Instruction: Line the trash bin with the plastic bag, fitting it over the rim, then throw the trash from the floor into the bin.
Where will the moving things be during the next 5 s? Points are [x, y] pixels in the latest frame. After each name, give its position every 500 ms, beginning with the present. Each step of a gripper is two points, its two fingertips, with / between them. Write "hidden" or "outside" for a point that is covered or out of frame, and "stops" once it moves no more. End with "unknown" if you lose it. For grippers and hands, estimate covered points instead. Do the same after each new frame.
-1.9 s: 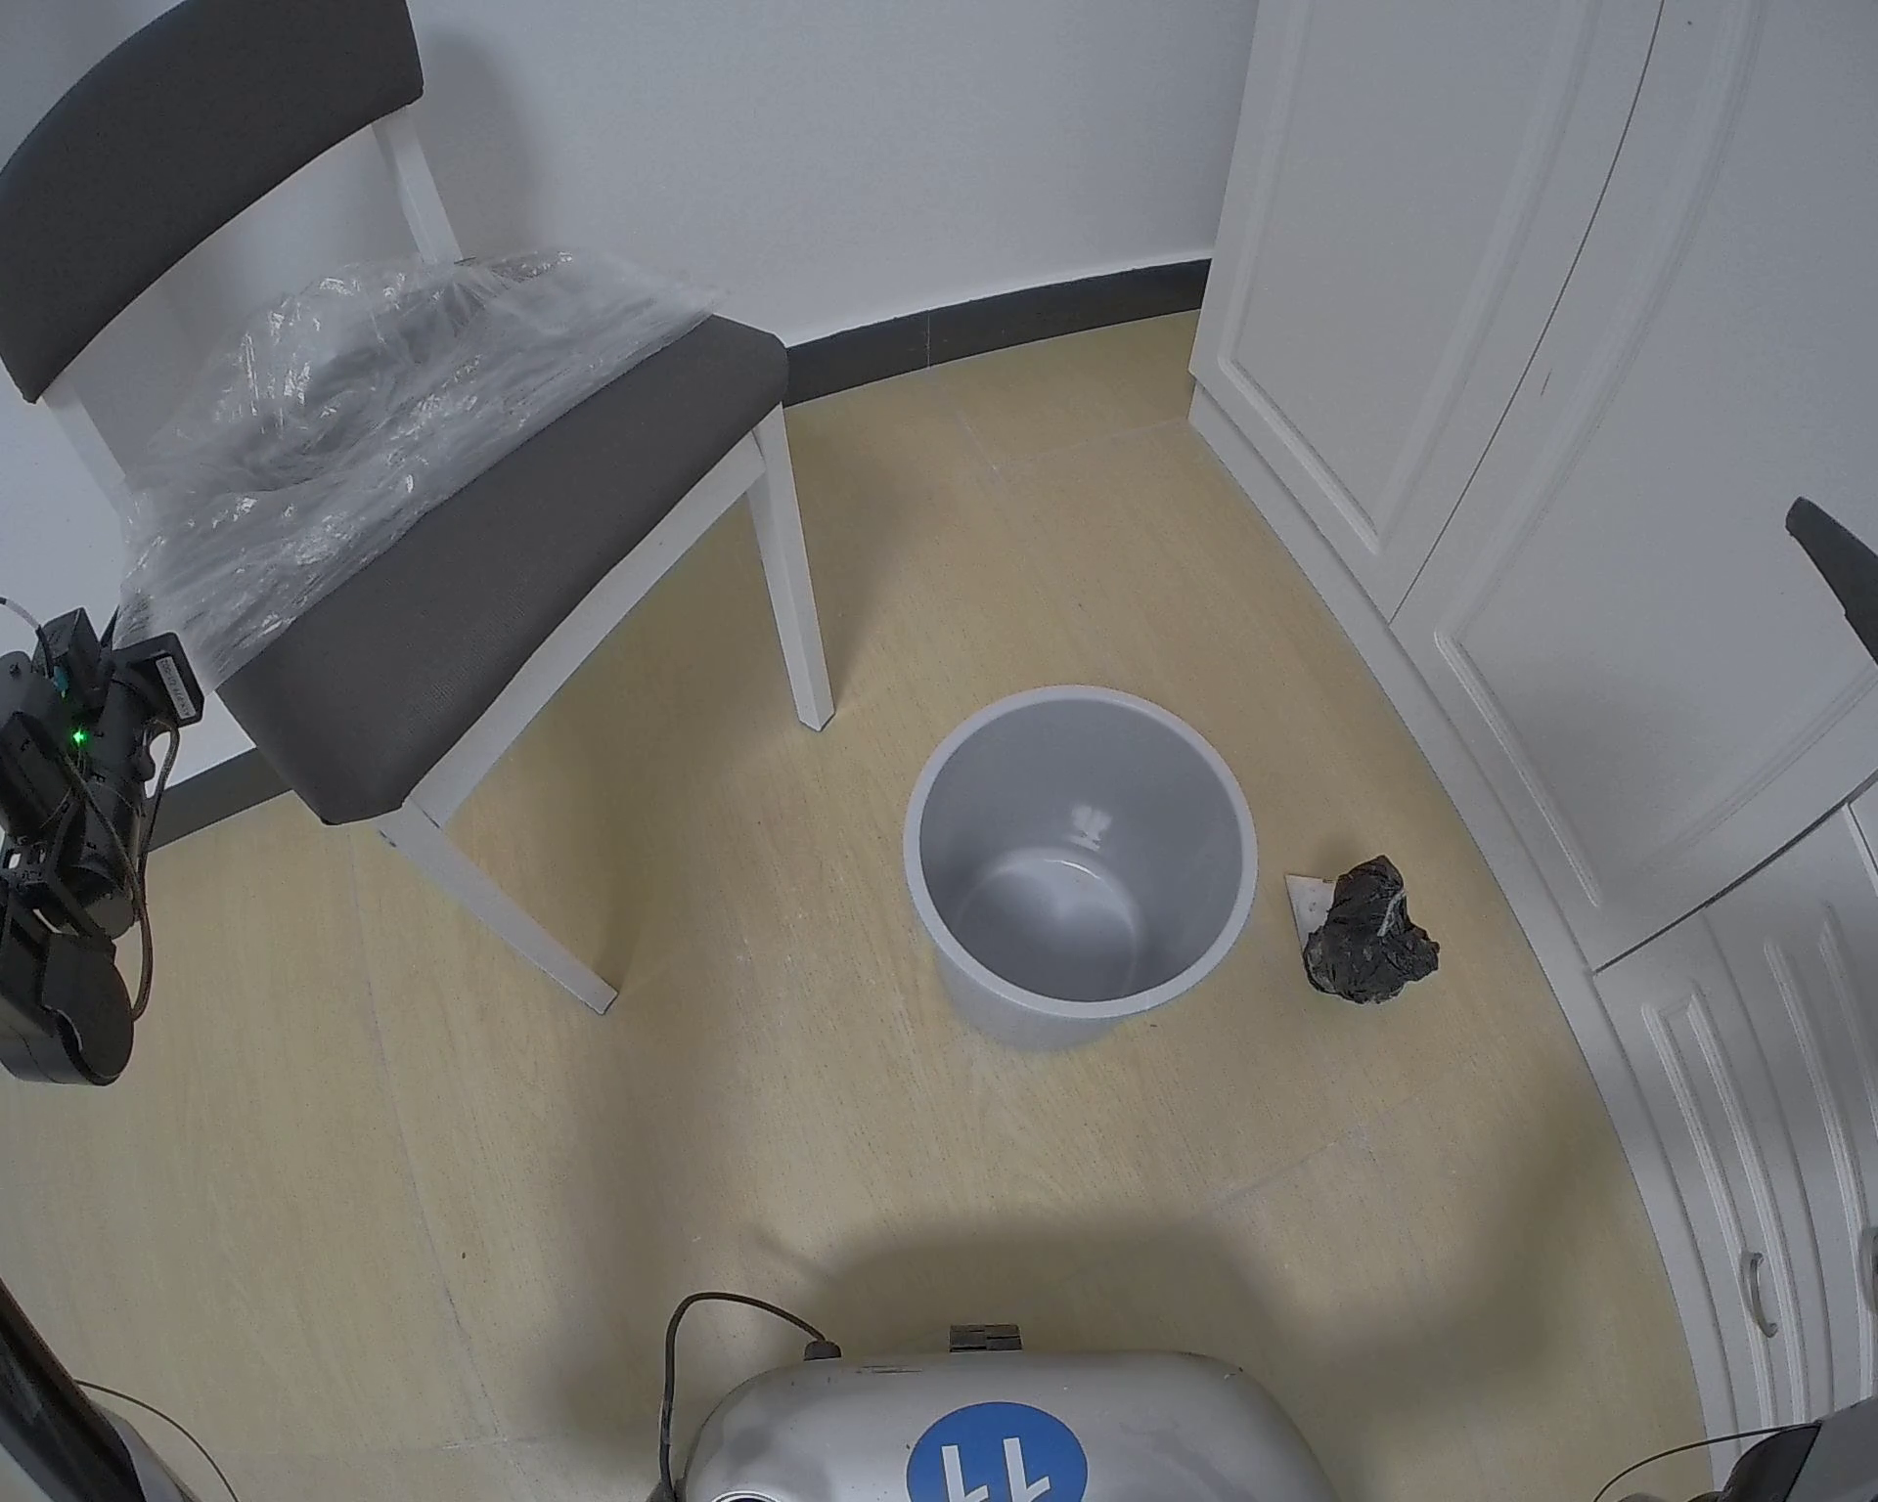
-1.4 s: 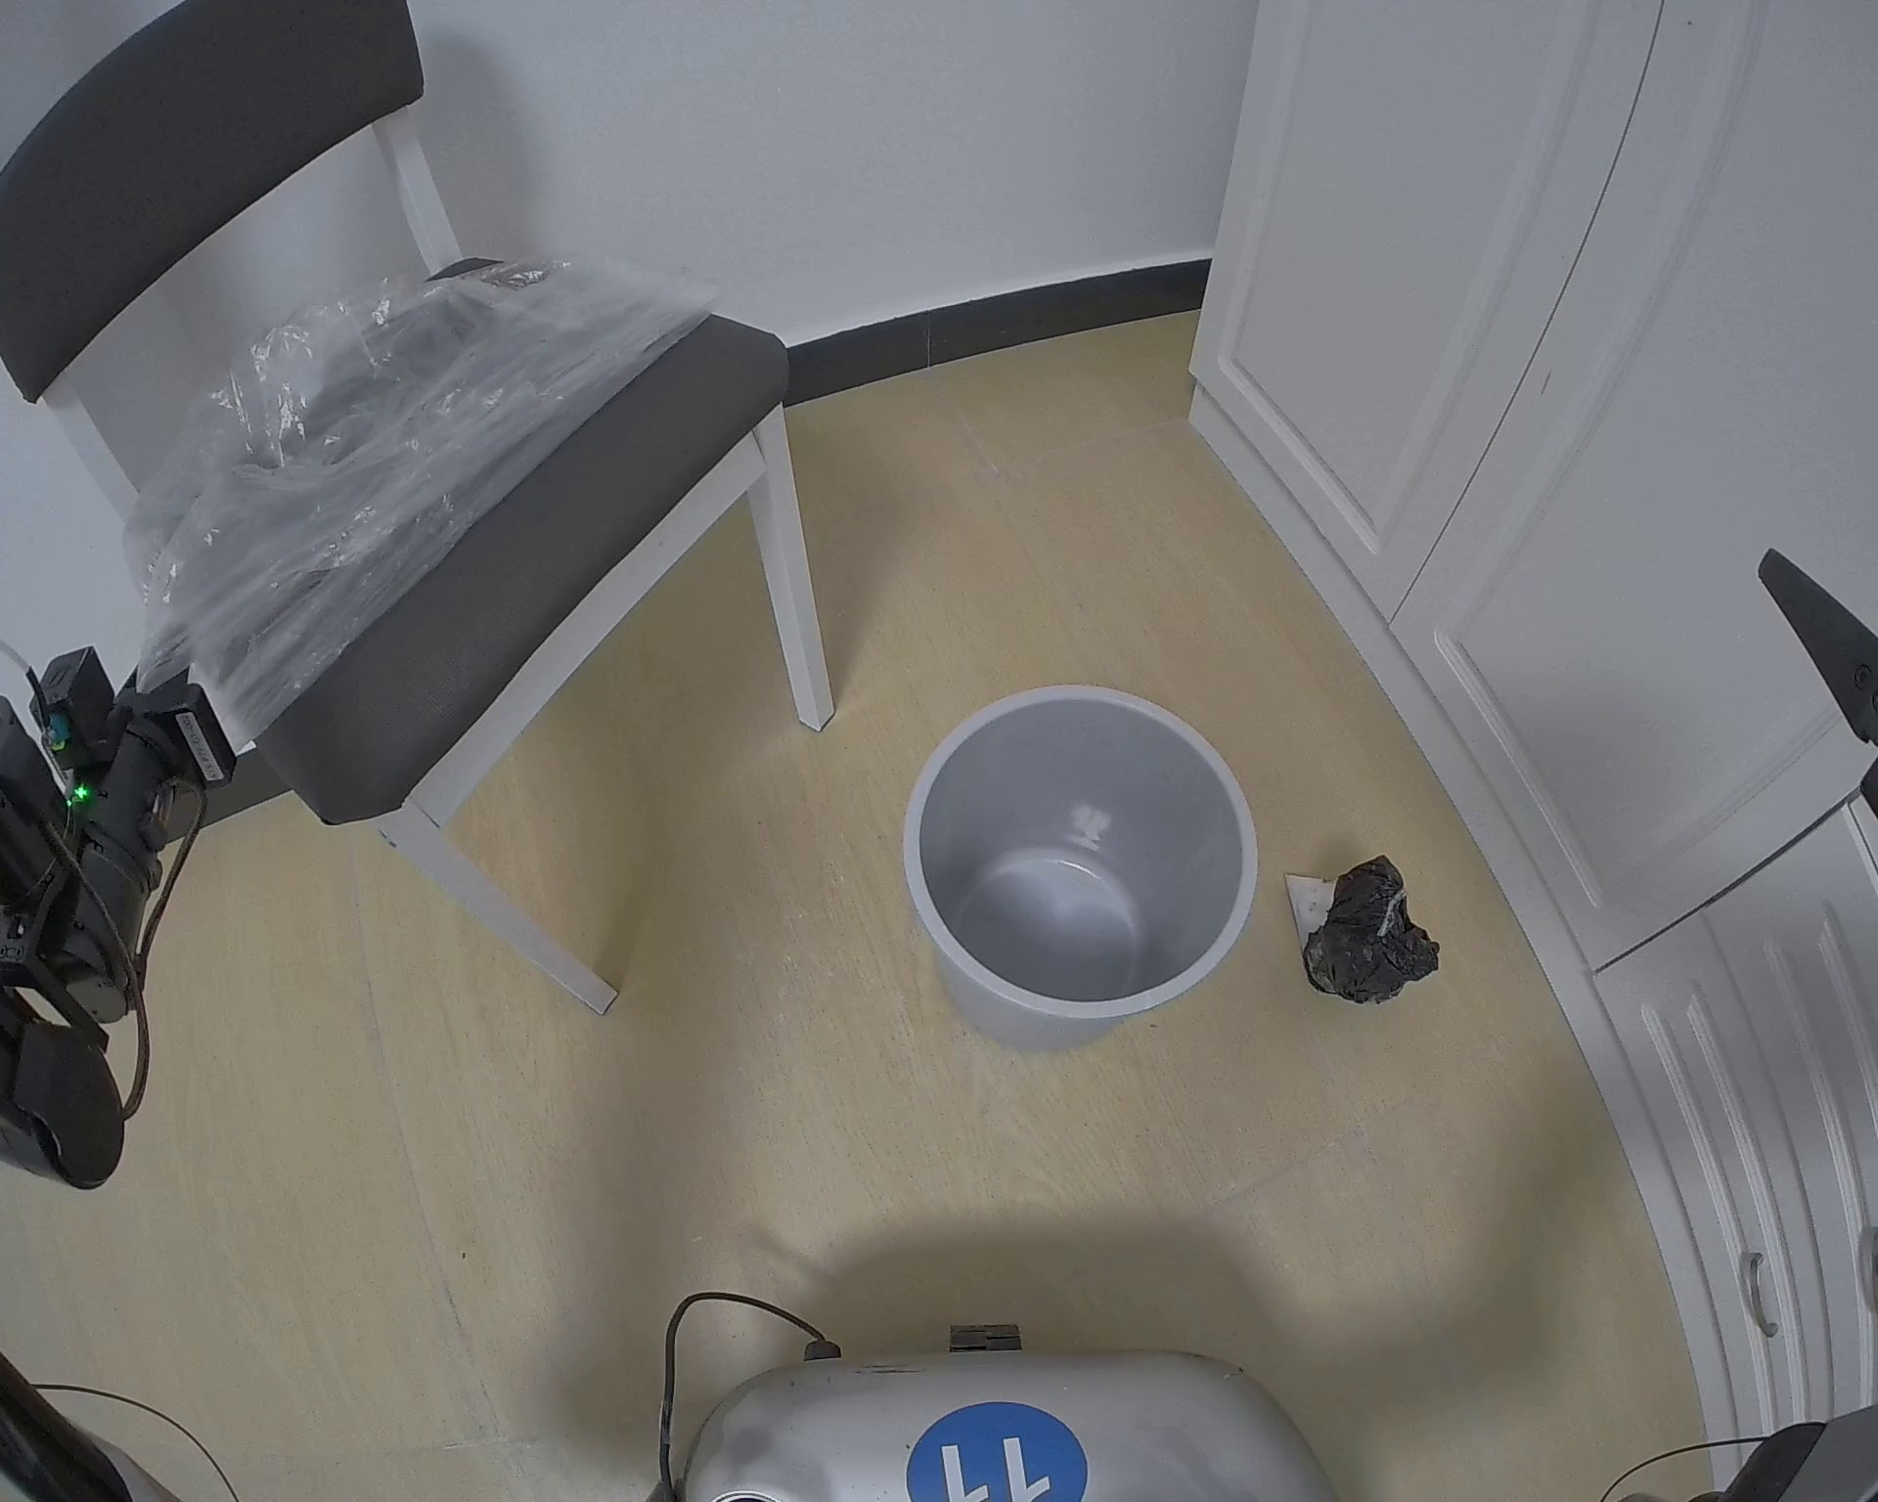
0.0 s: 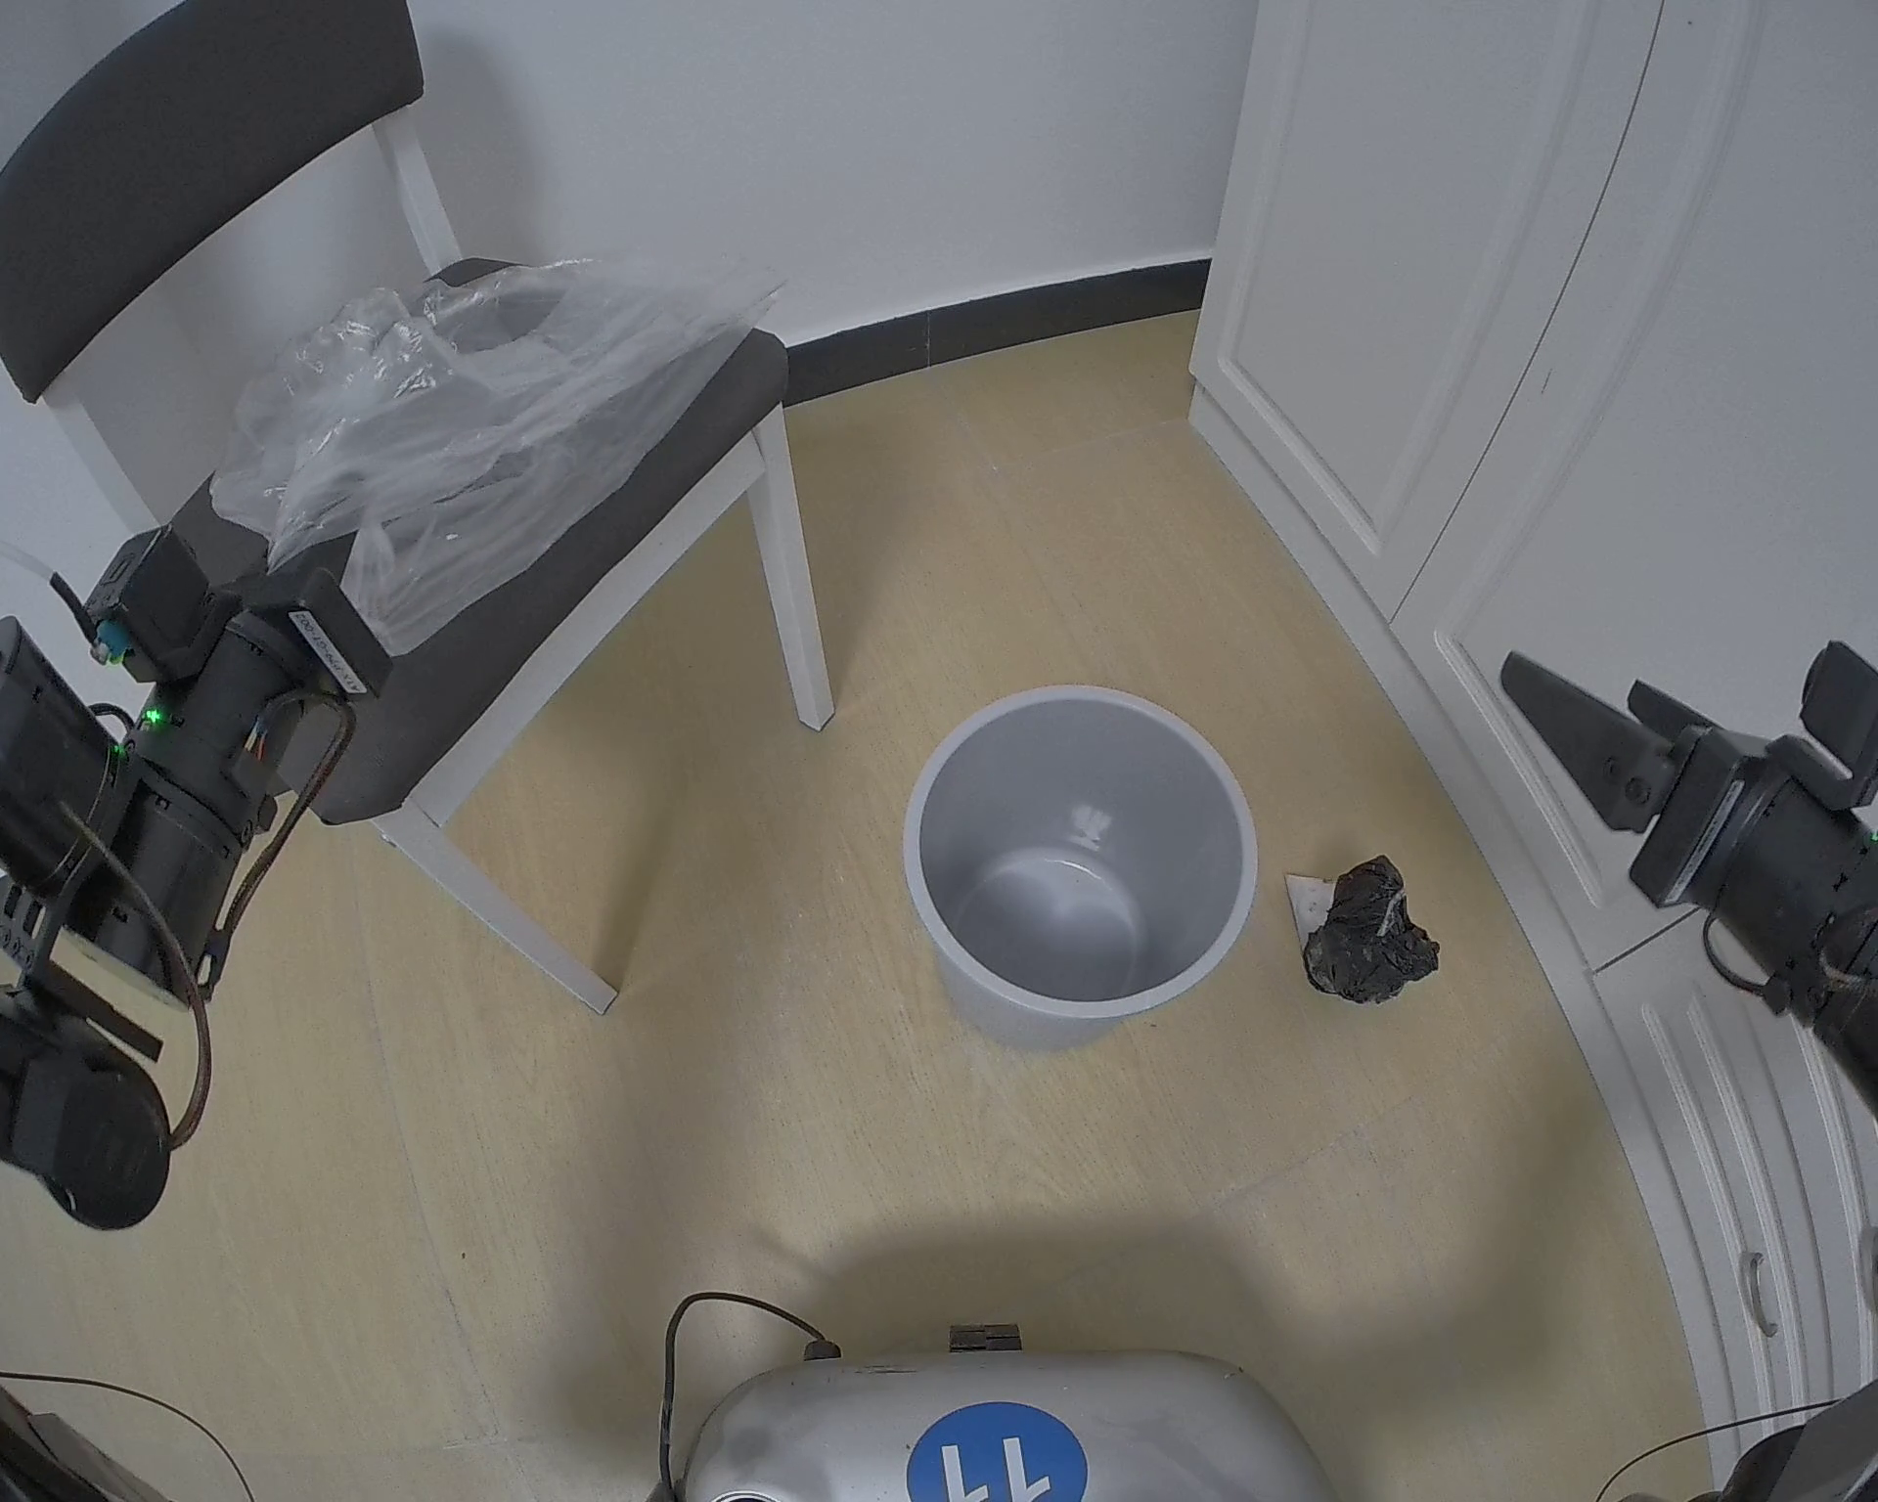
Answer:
clear plastic bag: [469, 440] [560, 466] [651, 493] [629, 551] [614, 589] [609, 596] [599, 592] [579, 563] [573, 568] [575, 561] [575, 536]
robot's left gripper: [352, 493]/[360, 491] [428, 452]/[437, 451] [429, 397]/[439, 395] [406, 338]/[415, 335] [394, 311]/[401, 306] [390, 291]/[396, 286] [319, 246]/[323, 239] [304, 243]/[308, 236] [292, 234]/[295, 226] [283, 230]/[285, 223] [255, 217]/[255, 208]
robot's right gripper: [1515, 667]/[1635, 693] [1385, 806]/[1531, 793] [1321, 901]/[1476, 860] [1276, 973]/[1439, 915] [1232, 1015]/[1398, 960] [1186, 1018]/[1355, 968] [1112, 886]/[1279, 868] [1073, 853]/[1231, 858] [1061, 896]/[1214, 900] [1091, 848]/[1237, 866] [1145, 836]/[1284, 852]

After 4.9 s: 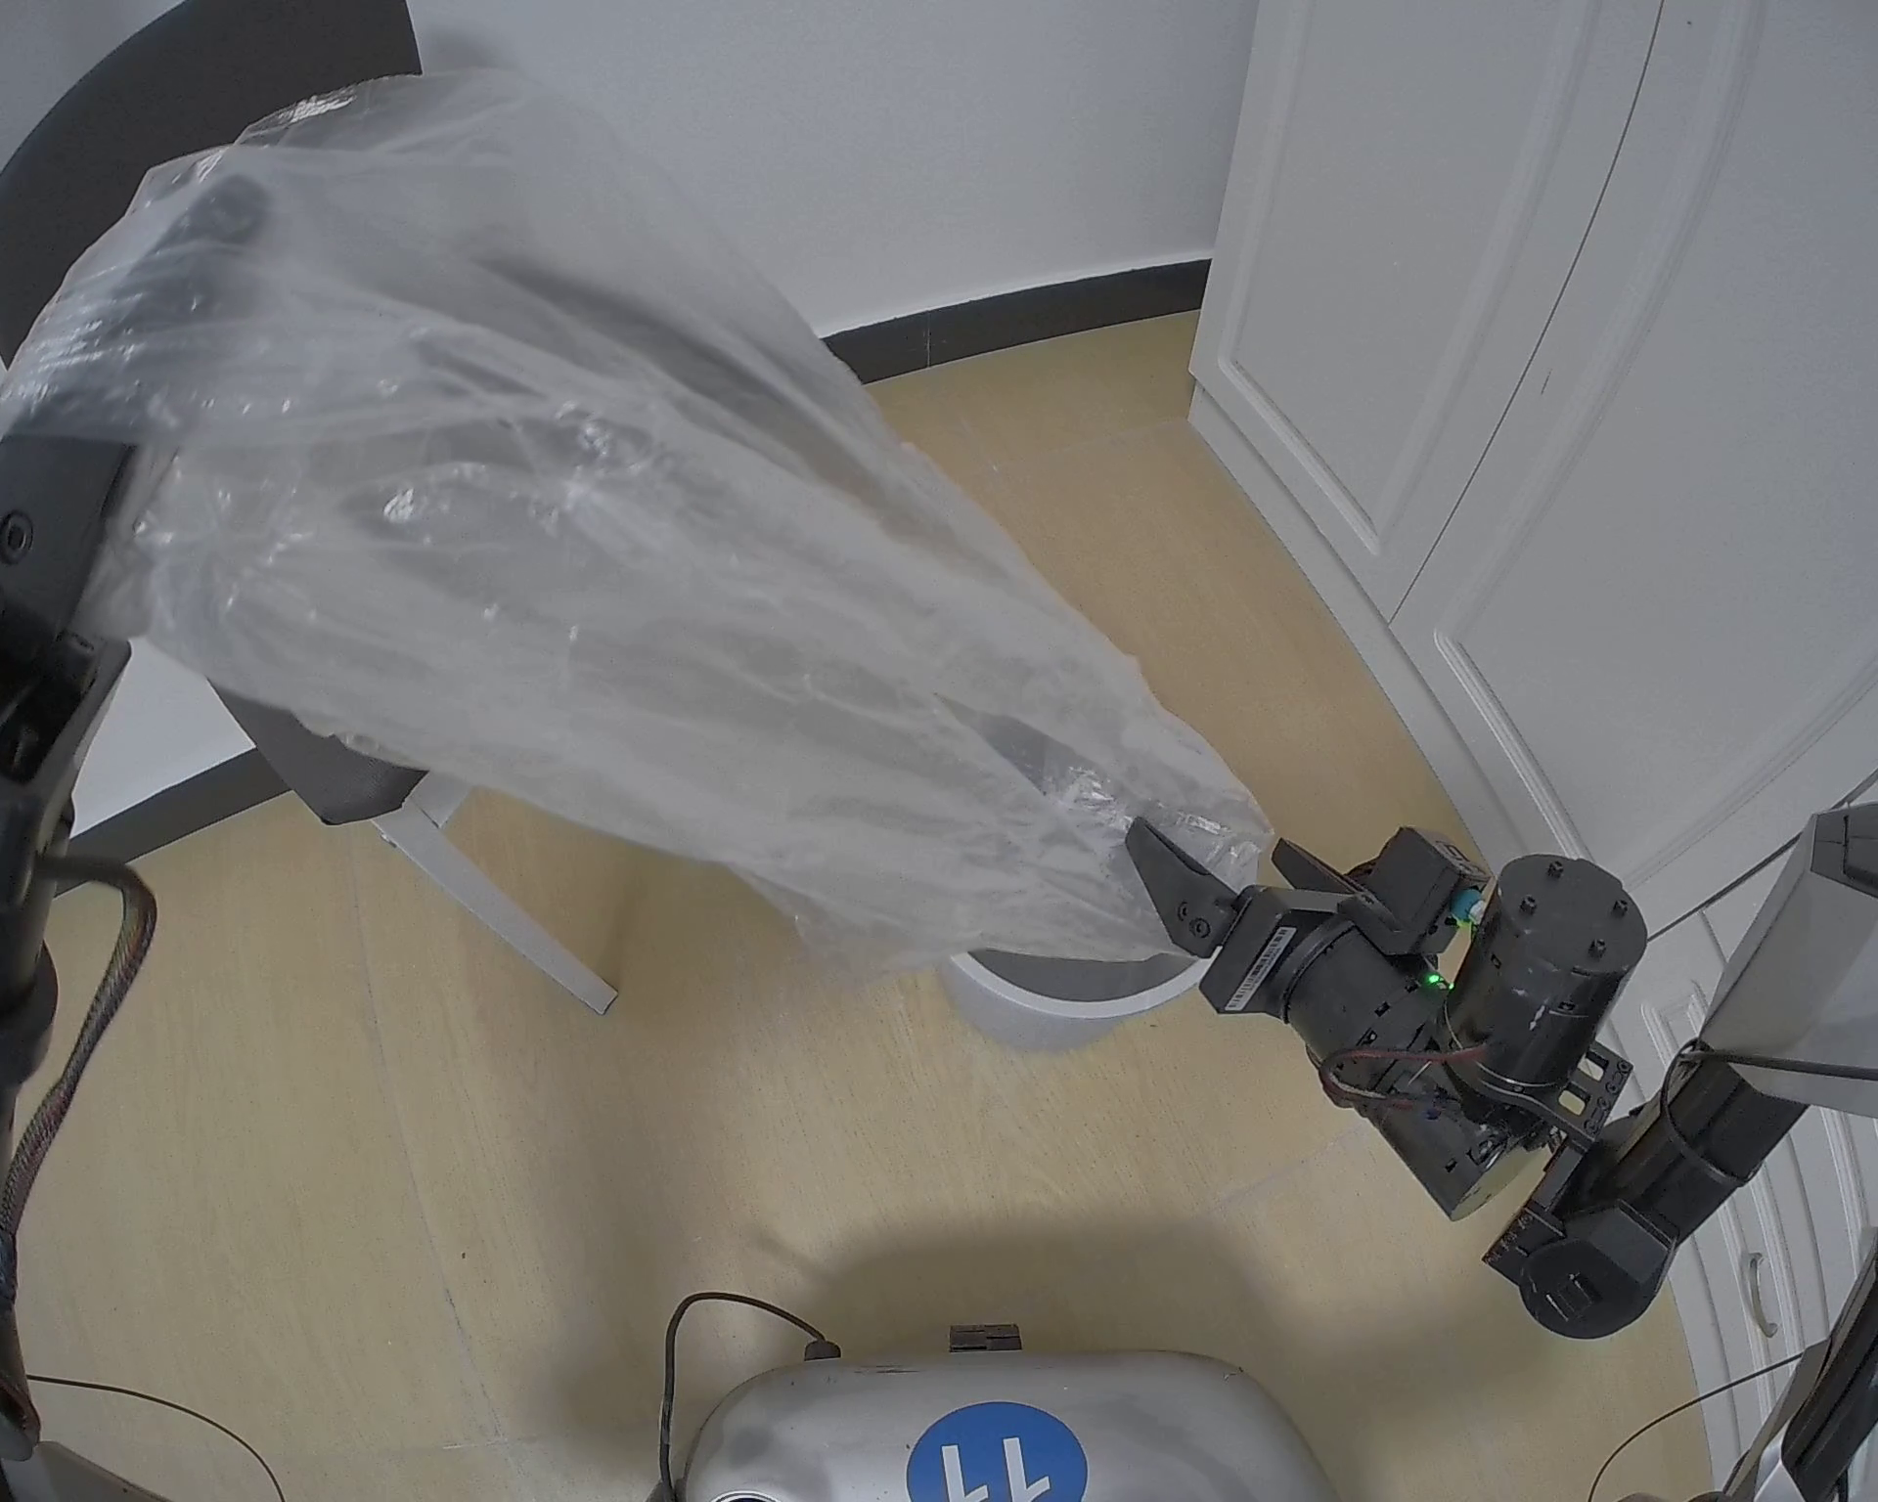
clear plastic bag: [575, 534] [572, 546] [567, 587] [562, 629] [560, 702] [556, 739] [552, 736] [549, 735] [555, 738] [625, 748] [857, 819]
robot's left gripper: [258, 218]/[258, 209] [252, 217]/[252, 208] [258, 231]/[258, 222] [268, 260]/[268, 253] [244, 429]/[238, 432] [211, 432]/[204, 436] [191, 376]/[182, 376] [191, 378]/[182, 378] [195, 383]/[186, 384] [323, 479]/[320, 482] [504, 755]/[513, 759]
robot's right gripper: [1140, 831]/[1279, 850] [1139, 842]/[1279, 856] [1125, 840]/[1268, 851] [1127, 873]/[1266, 874] [1170, 964]/[1288, 936] [1173, 970]/[1292, 939] [1140, 1009]/[1262, 971] [1123, 1021]/[1247, 983] [1166, 995]/[1215, 982] [1221, 917]/[1227, 916] [1382, 761]/[1389, 759]

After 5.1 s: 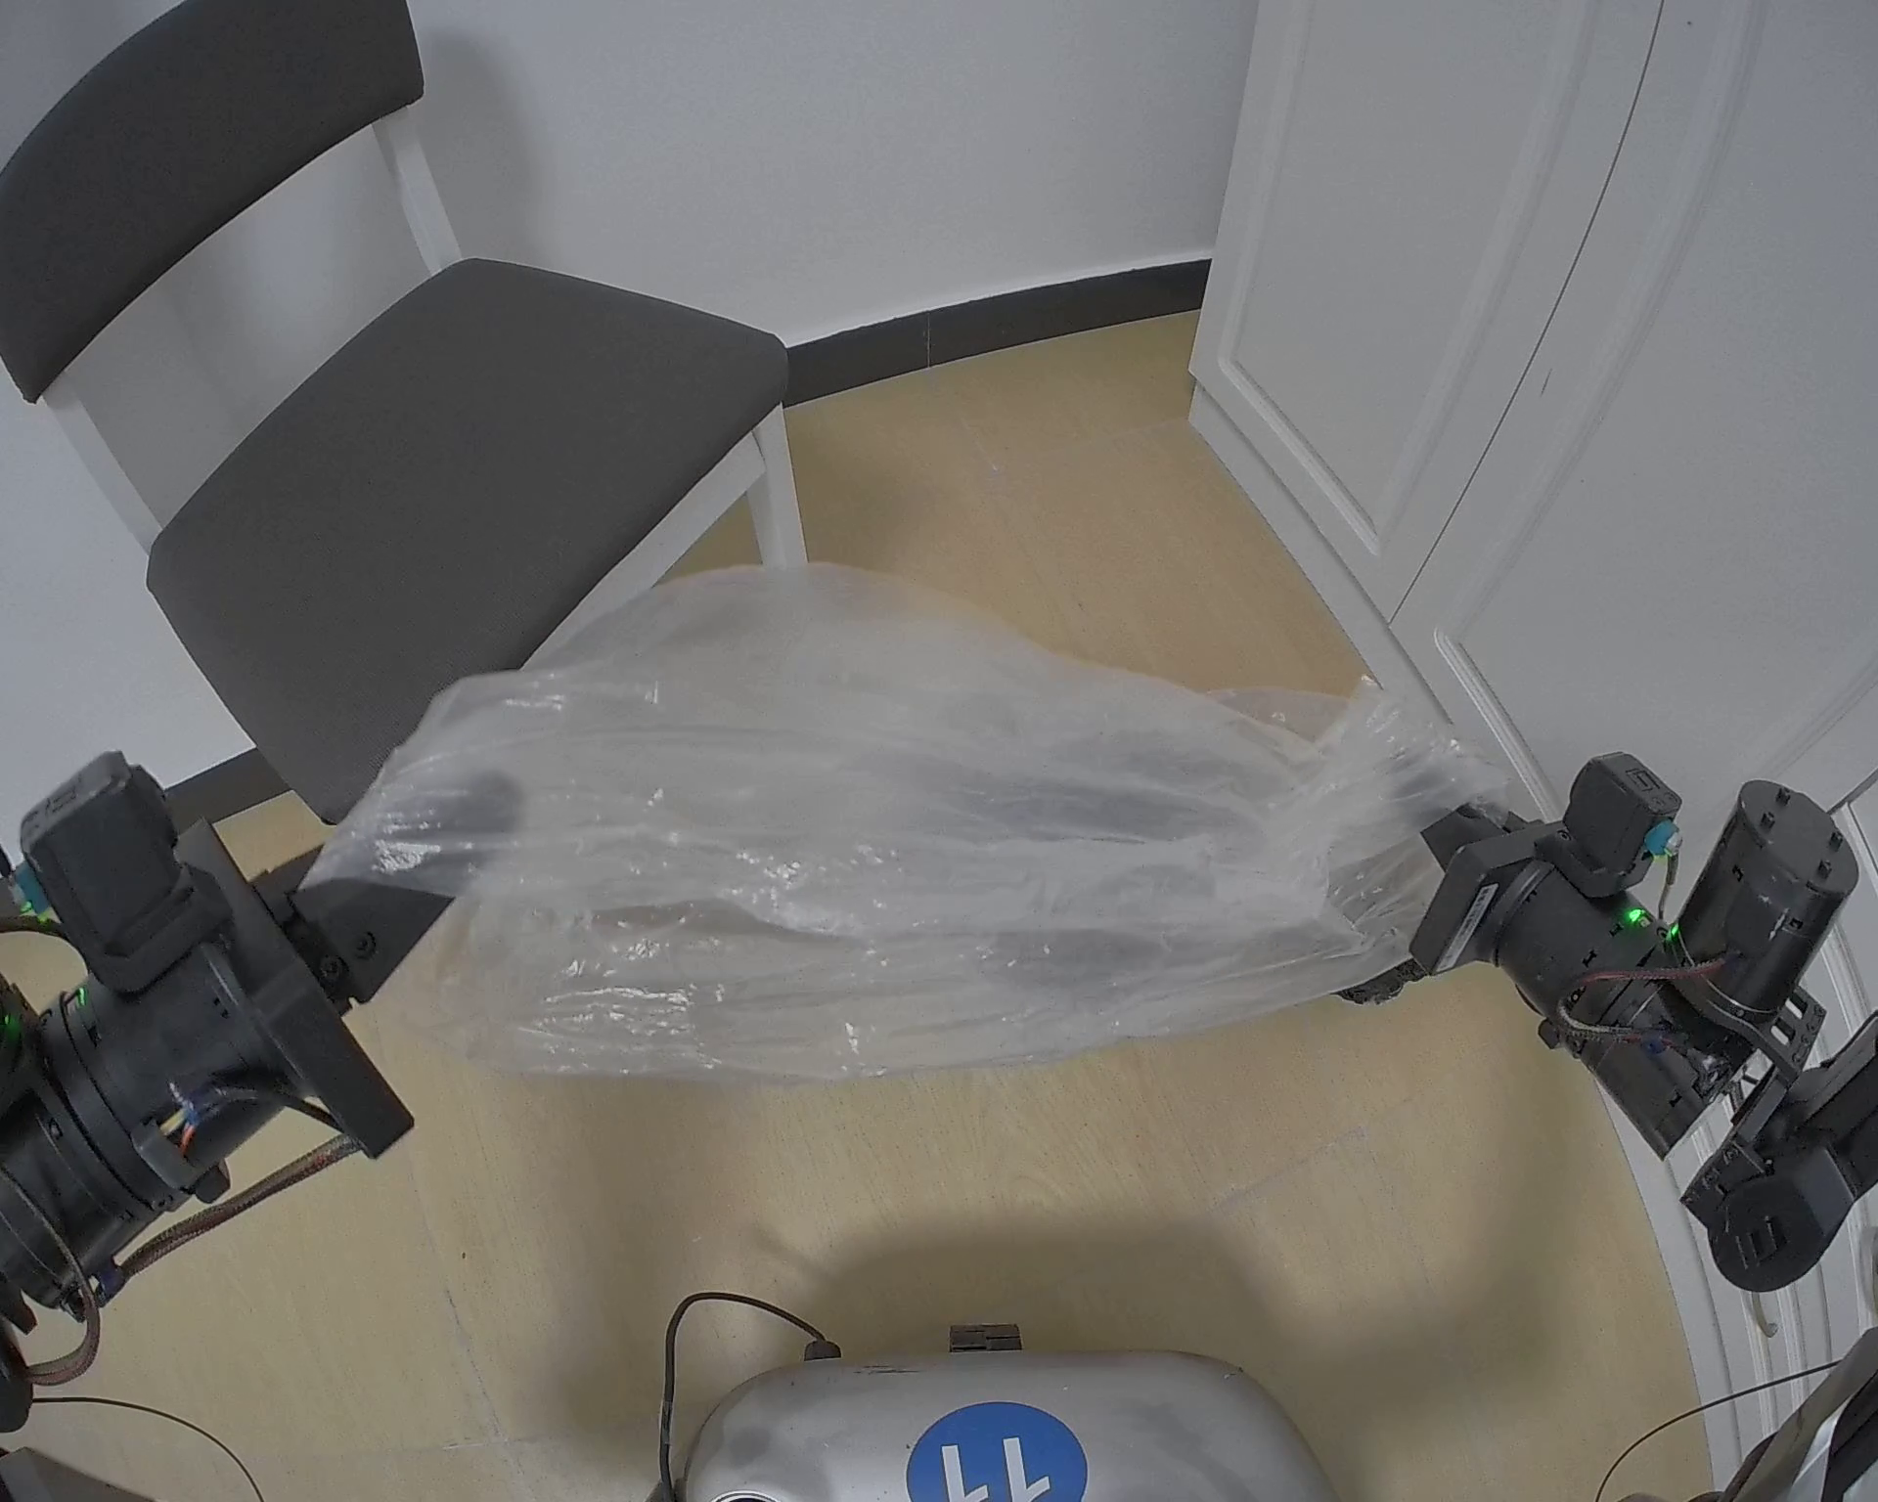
clear plastic bag: [904, 833] [940, 826] [976, 820] [1001, 824] [1009, 838] [1006, 860] [1018, 854] [1006, 760] [1006, 728] [1009, 766] [1013, 863]
robot's left gripper: [505, 799]/[514, 804] [471, 838]/[481, 842] [468, 840]/[477, 845] [454, 840]/[464, 844] [449, 835]/[459, 838] [436, 830]/[446, 834] [437, 801]/[446, 804] [442, 708]/[451, 706] [434, 686]/[442, 684] [424, 708]/[432, 706] [486, 797]/[495, 798]
robot's right gripper: [1400, 771]/[1407, 770] [1498, 715]/[1505, 714] [1552, 726]/[1560, 724] [1588, 738]/[1596, 736] [1604, 738]/[1611, 736] [1610, 767]/[1618, 765] [1622, 730]/[1630, 730] [1611, 679]/[1617, 681] [1618, 666]/[1625, 669] [1623, 678]/[1630, 681] [1618, 745]/[1625, 745]

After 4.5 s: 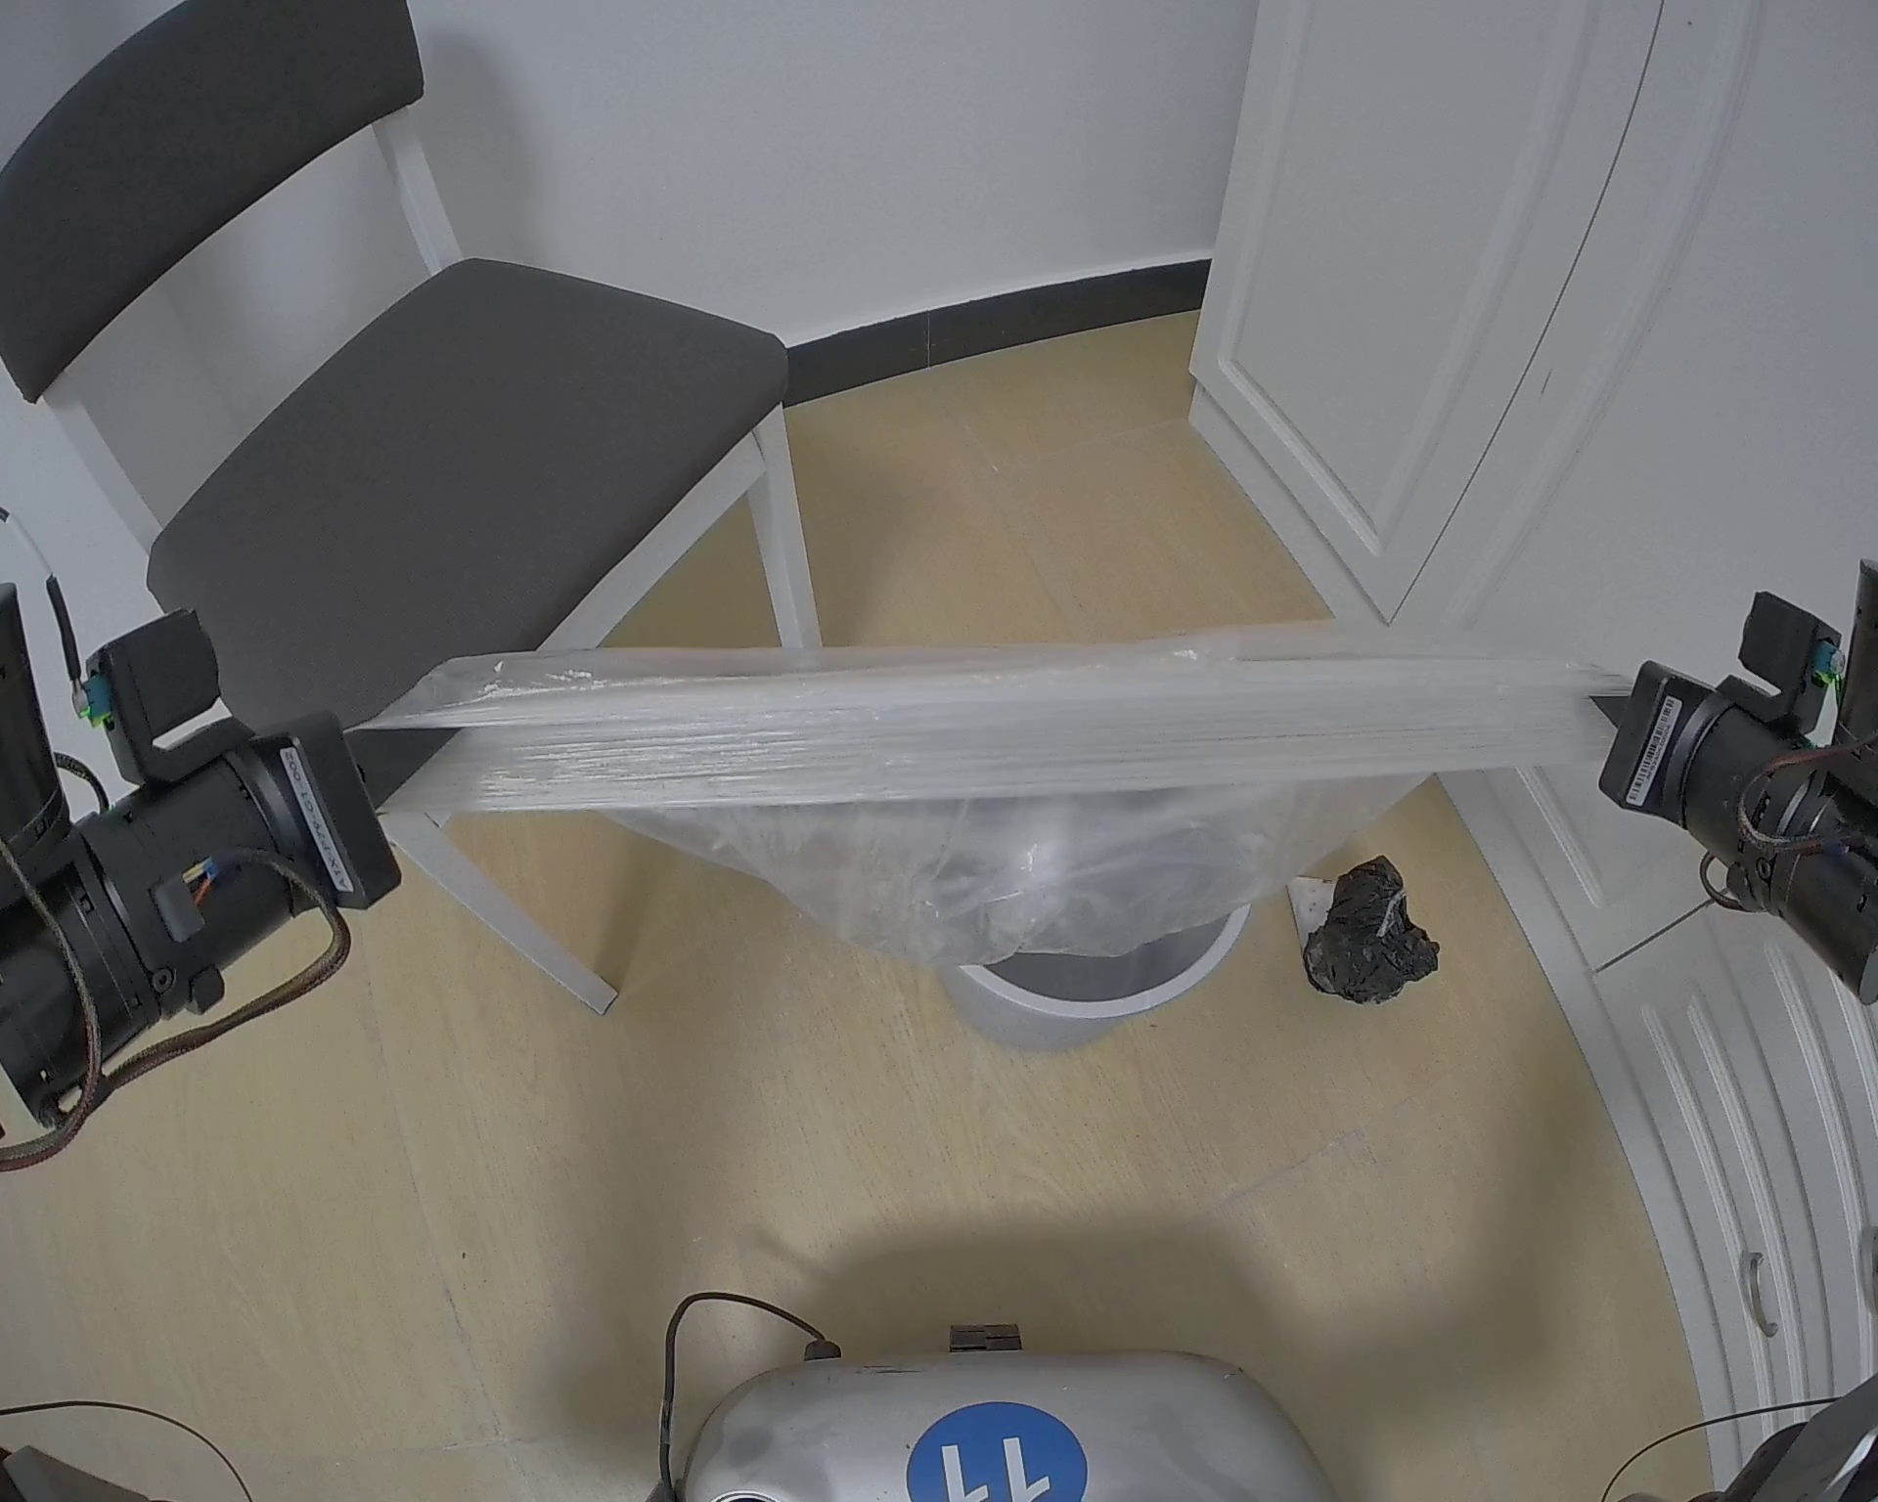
clear plastic bag: [1009, 766] [1013, 863] [1025, 958] [1036, 1013] [1047, 995] [1088, 943] [1114, 904] [1118, 882] [1116, 879] stops
robot's left gripper: [424, 708]/[432, 706] [486, 797]/[495, 798] [564, 923]/[573, 930] [661, 1017]/[671, 1026] [811, 856]/[821, 860] [889, 860]/[899, 864] [975, 734]/[985, 732] [975, 761]/[983, 759] [968, 737]/[976, 735] [955, 750]/[964, 748] [971, 701]/[980, 698]
robot's right gripper: [1623, 678]/[1630, 681] [1618, 745]/[1625, 745] [1575, 811]/[1582, 809] [1459, 844]/[1466, 841] [1347, 881]/[1355, 877] [1342, 851]/[1351, 848] [1331, 761]/[1338, 762] [1274, 788]/[1281, 790] [1269, 793]/[1277, 794] [1274, 775]/[1282, 777] [1277, 773]/[1284, 775]

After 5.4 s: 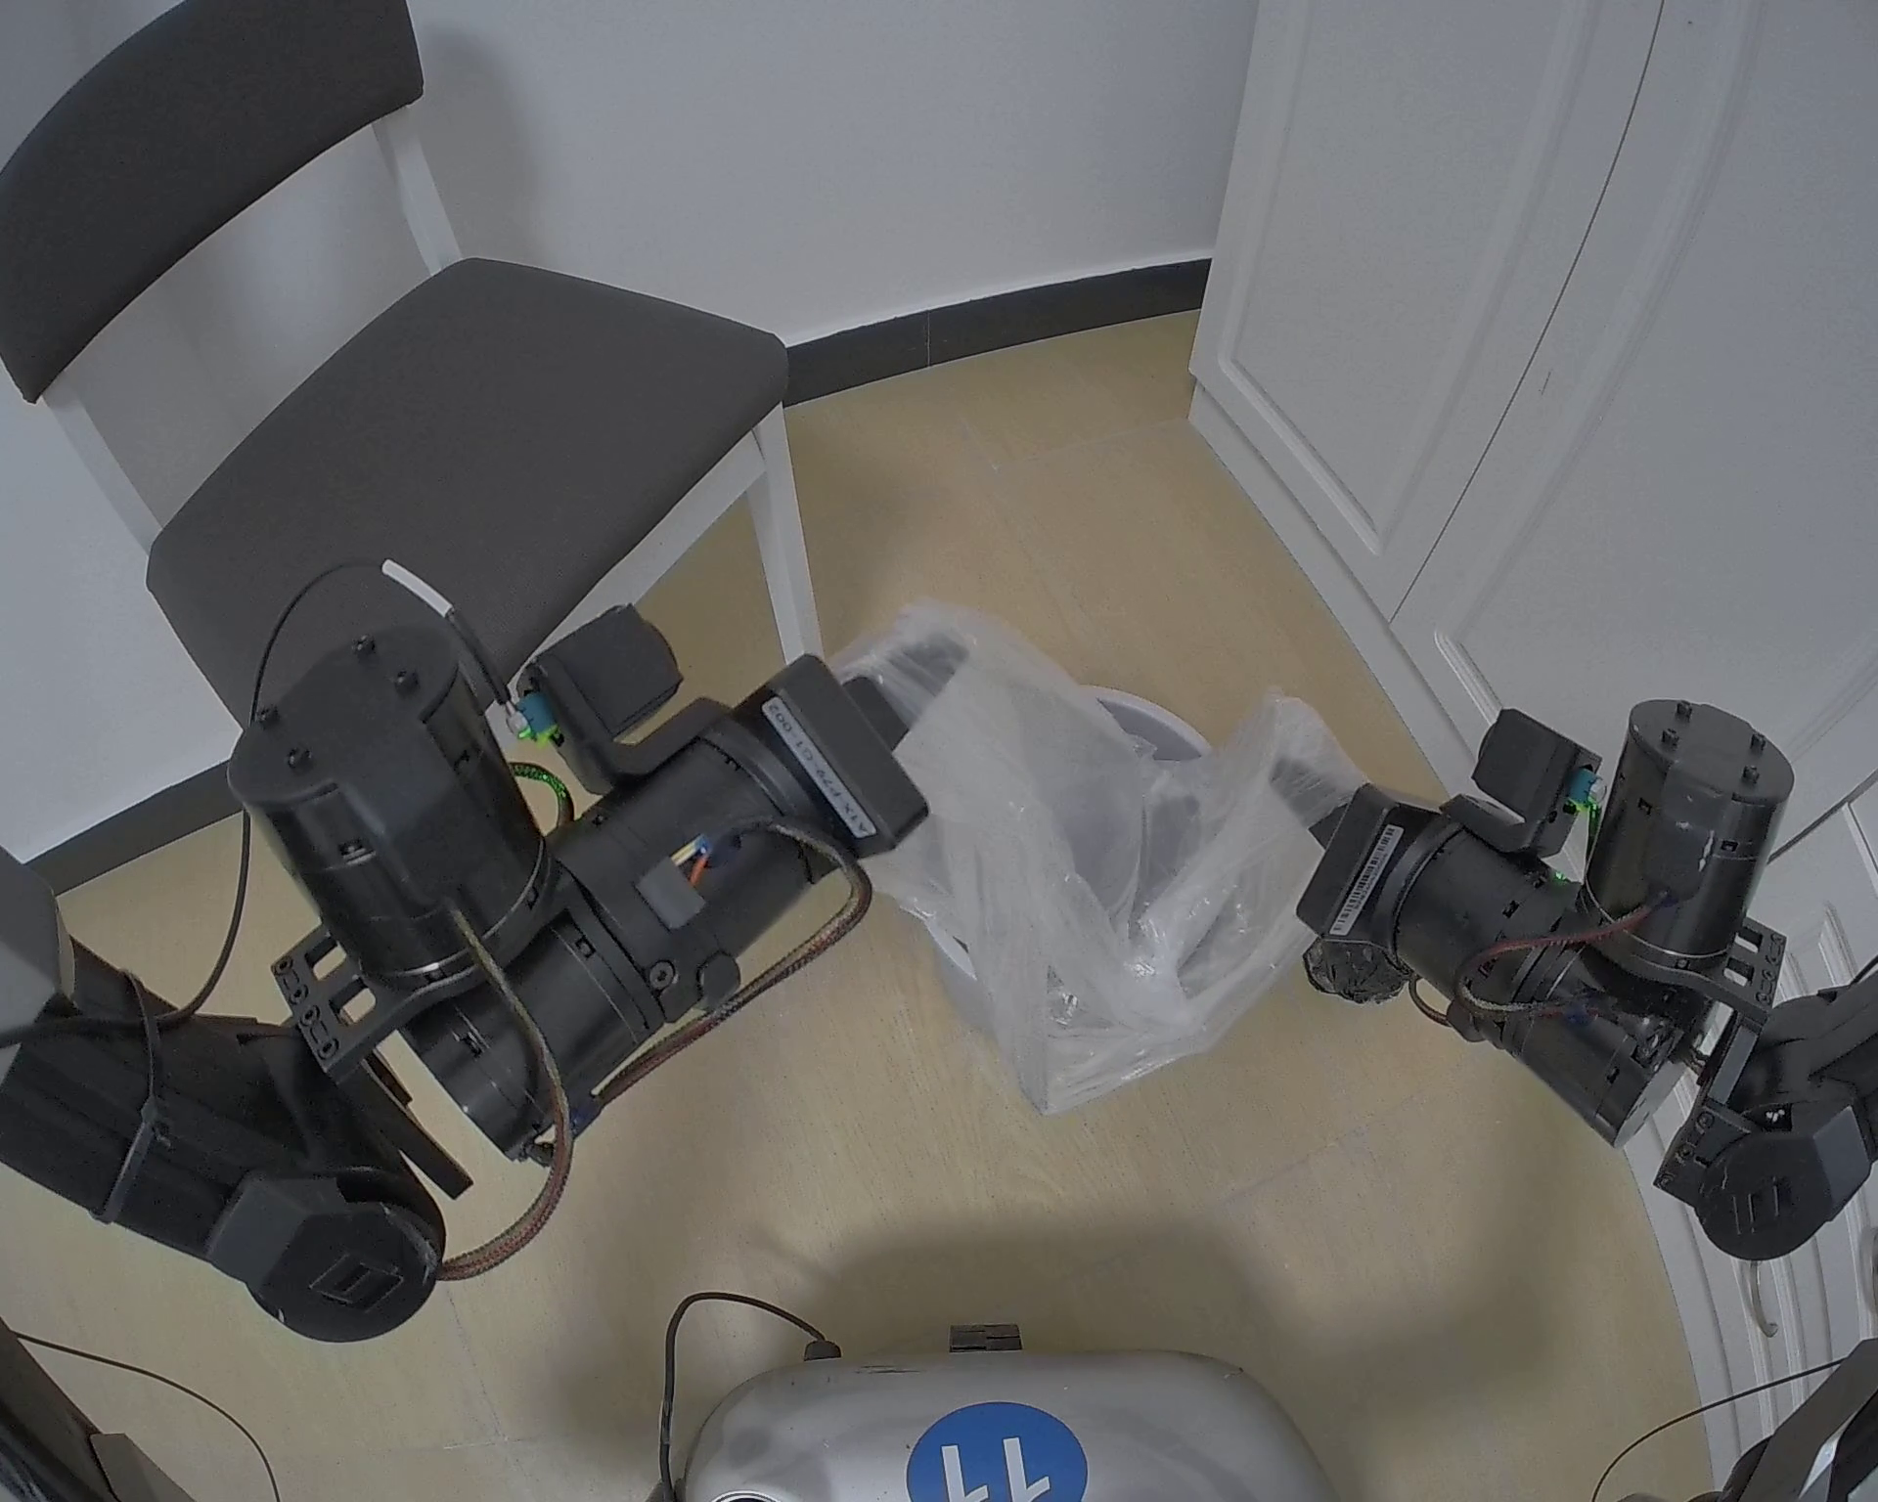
clear plastic bag: [1092, 857] [1103, 871] [1130, 930] [1103, 916] [1100, 910] [1117, 925] [1115, 927] [1112, 930] [1136, 914] [1160, 898] [1147, 890]
robot's left gripper: [947, 656]/[956, 651] [954, 689]/[962, 685] [1006, 815]/[1014, 812] [981, 821]/[988, 817] [977, 779]/[983, 775] [1070, 834]/[1076, 831] [1113, 913]/[1120, 910] [1021, 808]/[1026, 804] [1027, 775]/[1032, 770] [1078, 881]/[1084, 877] [960, 779]/[965, 775]
robot's right gripper: [1282, 771]/[1289, 773] [1287, 762]/[1295, 764] [1254, 833]/[1261, 835] [1210, 823]/[1216, 825] [1221, 832]/[1226, 834] [1272, 837]/[1277, 839] [1270, 863]/[1275, 865] [1260, 859]/[1266, 860] [1289, 758]/[1295, 761] [1334, 740]/[1339, 742] [1270, 789]/[1275, 791]

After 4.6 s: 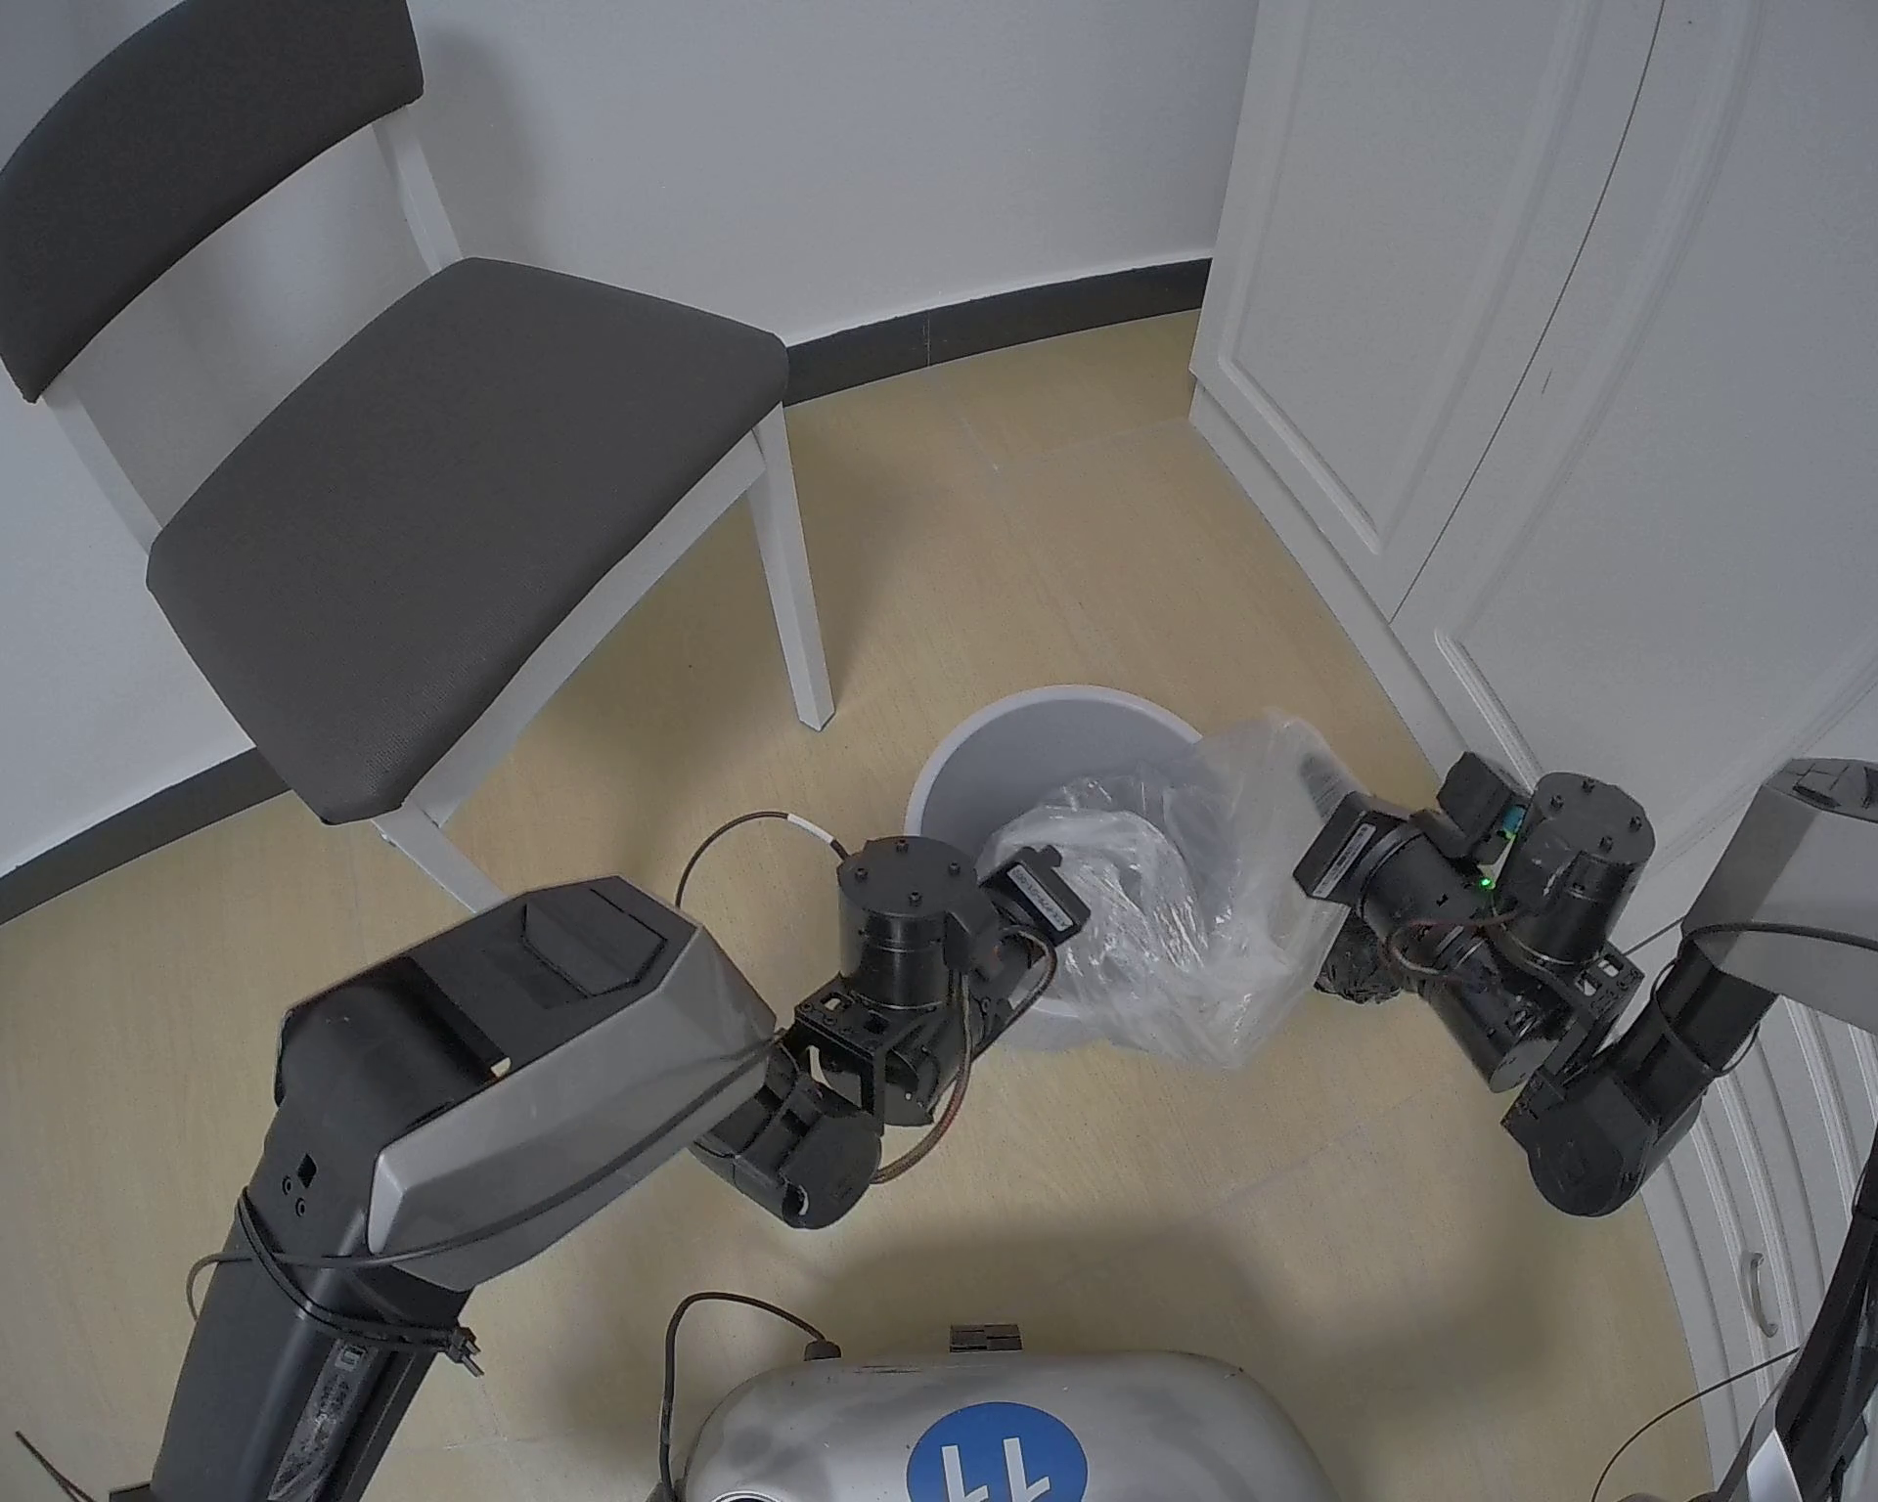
clear plastic bag: [1165, 895] [1142, 888] [1122, 886] [1111, 902] [1103, 920] [1096, 925] [1088, 921] [1080, 917] [1085, 925] [1097, 942] [1110, 959]
robot's left gripper: [1045, 866]/[1051, 862] [957, 768]/[962, 764] [913, 800]/[919, 796] [850, 827]/[857, 825] [859, 888]/[867, 887] [863, 833]/[870, 832] [850, 798]/[857, 797] [830, 823]/[837, 822] [830, 870]/[836, 870] stops
robot's right gripper: [1308, 765]/[1314, 767] [1276, 775]/[1282, 777] [1317, 750]/[1323, 752] [1351, 807]/[1357, 808] [1361, 894]/[1367, 893] [1344, 910]/[1351, 909] [1304, 874]/[1311, 874] [1308, 839]/[1315, 840] [1311, 894]/[1318, 894] [1279, 975]/[1394, 946] [1351, 1046]/[1433, 998]

